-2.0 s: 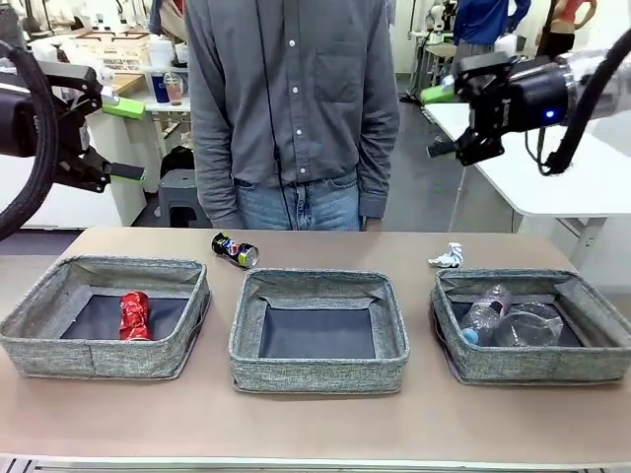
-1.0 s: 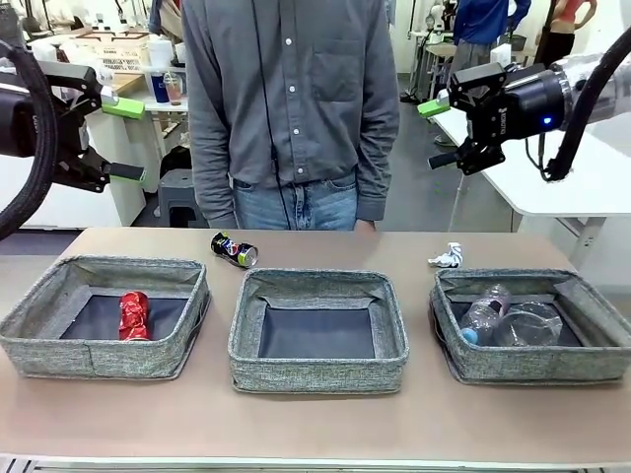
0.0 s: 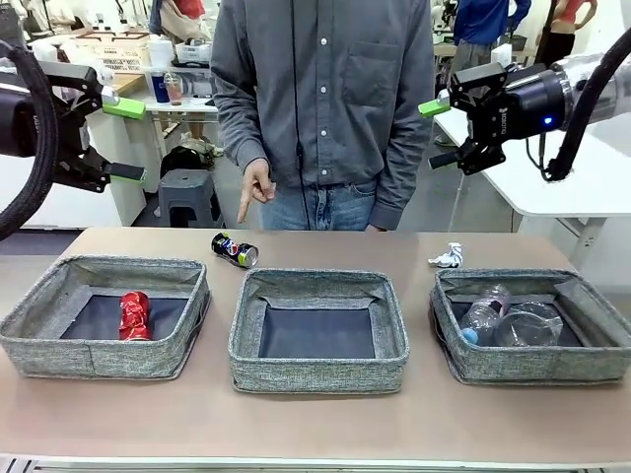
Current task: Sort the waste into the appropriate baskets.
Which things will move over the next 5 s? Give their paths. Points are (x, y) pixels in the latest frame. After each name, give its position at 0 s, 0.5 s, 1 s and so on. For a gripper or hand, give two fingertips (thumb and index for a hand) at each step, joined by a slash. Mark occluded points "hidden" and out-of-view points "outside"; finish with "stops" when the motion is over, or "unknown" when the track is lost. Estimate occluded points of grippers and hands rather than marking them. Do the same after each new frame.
robot's left gripper: (146, 113)/(147, 172) (146, 113)/(147, 172) (169, 183)/(163, 210) (195, 215)/(184, 194) (196, 225)/(188, 205) (183, 248)/(202, 221) (227, 253)/(236, 225) (224, 255)/(230, 226) (228, 261)/(231, 231) (236, 265)/(240, 237) (239, 274)/(243, 247)

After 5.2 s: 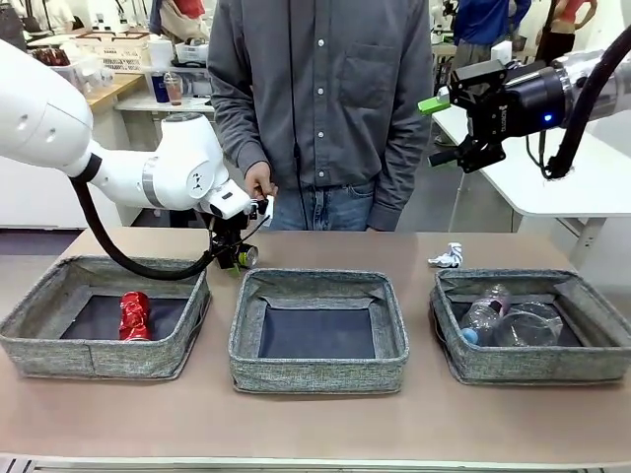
black Pepsi can: (235, 250) (234, 253) (234, 257) (227, 235) (221, 212) (223, 197) (237, 193) (251, 188) (265, 184) (275, 178) (284, 171)
robot's left gripper: (238, 275)/(243, 249) (241, 268)/(241, 264) (240, 269)/(242, 259) (241, 265)/(243, 255) (240, 229)/(239, 219) (231, 216)/(226, 207) (232, 229)/(227, 219) (238, 223)/(232, 214) (292, 206)/(276, 200) (326, 179)/(301, 181) (326, 179)/(301, 181)

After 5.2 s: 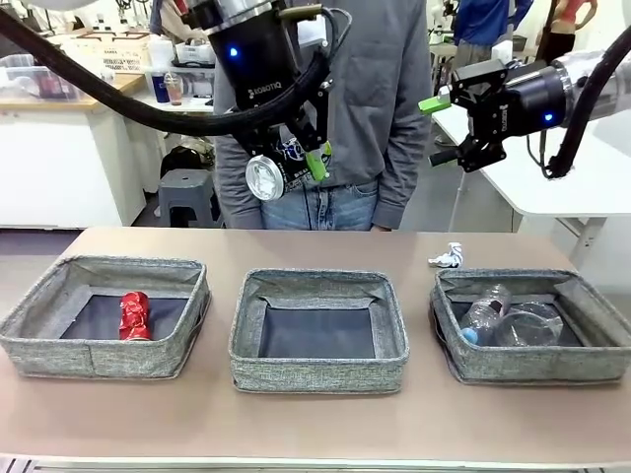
black Pepsi can: (288, 169) (286, 139) (285, 110) (290, 75) (303, 46) (305, 48) (305, 48) (305, 48) (305, 50) (286, 69) (182, 180)
hand on the left: outside outside outside outside outside outside (273, 228)/(262, 237) (211, 205)/(173, 226) (210, 212)/(173, 235) stops
robot's left gripper: (326, 179)/(301, 181) (332, 179)/(306, 182) (330, 150)/(298, 157) (352, 73)/(315, 82) (360, 61)/(324, 69) (362, 62)/(325, 70) (362, 62)/(325, 70) (362, 62)/(325, 70) (362, 62)/(325, 70) (341, 75)/(306, 81) (205, 195)/(174, 197)

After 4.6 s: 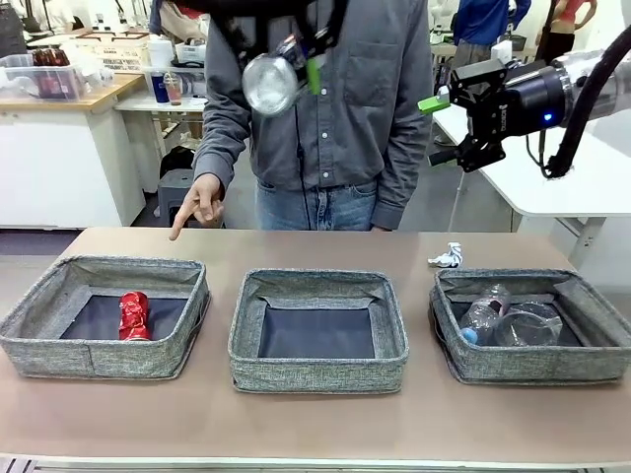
black Pepsi can: (277, 78) (159, 206) (91, 271) (85, 281) (94, 283) (94, 305) (92, 334) stops
hand on the left: (209, 217)/(172, 239) (208, 215)/(171, 238) (207, 214)/(170, 237) (207, 214)/(170, 236) (207, 214)/(170, 236) (207, 213)/(170, 236) (218, 212)/(190, 232) (260, 209)/(266, 217) outside outside outside
robot's left gripper: (325, 86)/(291, 91) (177, 226)/(146, 228) (116, 265)/(88, 274) (111, 284)/(86, 296) (120, 278)/(79, 298) (125, 268)/(77, 292) (130, 256)/(72, 288) (179, 252)/(119, 270) (207, 175)/(178, 214) (174, 108)/(186, 180) (187, 123)/(188, 187)

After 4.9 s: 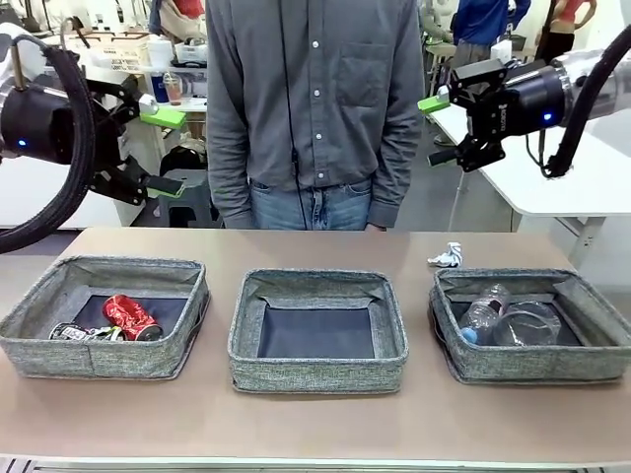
hand on the right: outside outside (390, 196)/(421, 210) (398, 207)/(436, 226) (397, 207)/(435, 226) (397, 206)/(434, 226) (396, 206)/(434, 226) (396, 206)/(433, 226) (395, 205)/(431, 226) stops
robot's right gripper: (428, 161)/(418, 111) (428, 161)/(418, 111) (428, 161)/(418, 111) (428, 161)/(418, 111) (454, 182)/(428, 147) (526, 204)/(481, 189) (516, 213)/(471, 203) (502, 233)/(464, 231) (485, 248)/(451, 248) (468, 251)/(435, 249) (464, 253)/(441, 252)

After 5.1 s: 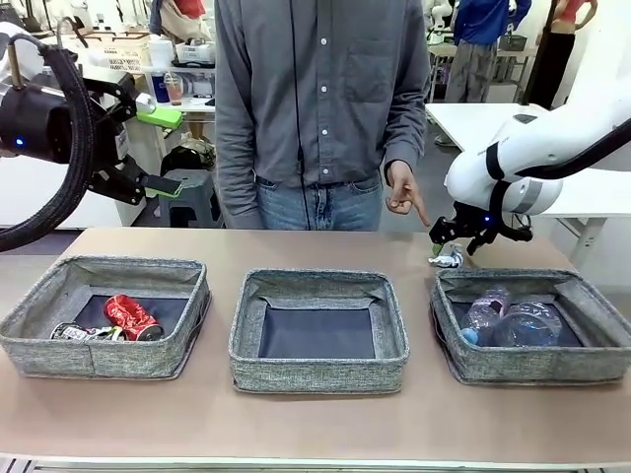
crumpled white paper: (448, 257) (452, 257) (456, 245) (460, 230) (493, 192) (507, 156) (490, 152) (379, 110) (322, 71) (321, 53) (320, 55)
hand on the right: (392, 204)/(428, 225) (392, 204)/(427, 225) (392, 204)/(428, 225) (393, 204)/(429, 225) (380, 211)/(395, 221) (365, 237)/(372, 248) (356, 236)/(363, 248) (364, 237)/(370, 249) (376, 241)/(381, 252) outside outside
robot's right gripper: (465, 253)/(440, 252) (462, 255)/(445, 255) (457, 256)/(454, 256) (460, 241)/(457, 241) (521, 185)/(517, 184) (520, 156)/(515, 156) (507, 157)/(502, 157) (382, 118)/(377, 118) (341, 69)/(335, 69) stops

